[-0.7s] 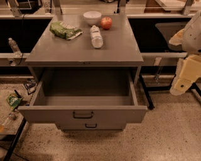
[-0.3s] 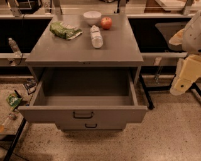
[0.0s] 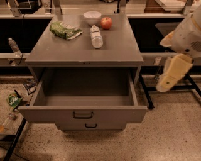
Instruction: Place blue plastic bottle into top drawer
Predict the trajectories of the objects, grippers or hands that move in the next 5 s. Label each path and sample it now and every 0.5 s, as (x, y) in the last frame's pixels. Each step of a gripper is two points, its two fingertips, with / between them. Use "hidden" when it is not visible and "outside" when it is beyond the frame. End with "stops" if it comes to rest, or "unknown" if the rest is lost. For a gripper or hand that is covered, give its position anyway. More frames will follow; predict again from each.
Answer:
robot gripper: (160, 90)/(161, 43) (134, 82)/(145, 48) (117, 71)/(135, 44) (106, 59)/(131, 36) (100, 48)/(128, 31) (97, 48)/(125, 32) (94, 48)/(122, 33) (90, 48)/(118, 34) (87, 46)/(113, 34) (87, 42)/(107, 34) (89, 40)/(102, 35)

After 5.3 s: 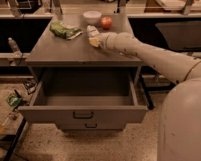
clear plastic bottle with blue and white label: (95, 36) (100, 37) (104, 37) (104, 43) (98, 52) (94, 60) (90, 70) (90, 79) (92, 87) (97, 94) (100, 100)
robot gripper: (90, 39)/(99, 35) (97, 41)/(106, 36) (103, 43)/(113, 37) (107, 49)/(116, 41) (104, 58)/(113, 49) (102, 65)/(110, 56) (98, 75)/(106, 65) (98, 83)/(105, 73) (98, 91)/(105, 81) (101, 96)/(107, 86) (100, 98)/(106, 85)

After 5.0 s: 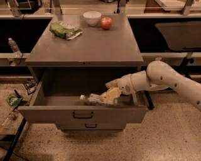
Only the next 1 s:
clear plastic bottle with blue and white label: (100, 100) (104, 101) (106, 102)
robot gripper: (100, 98)/(106, 85) (102, 90)/(110, 76) (105, 83)/(116, 62)

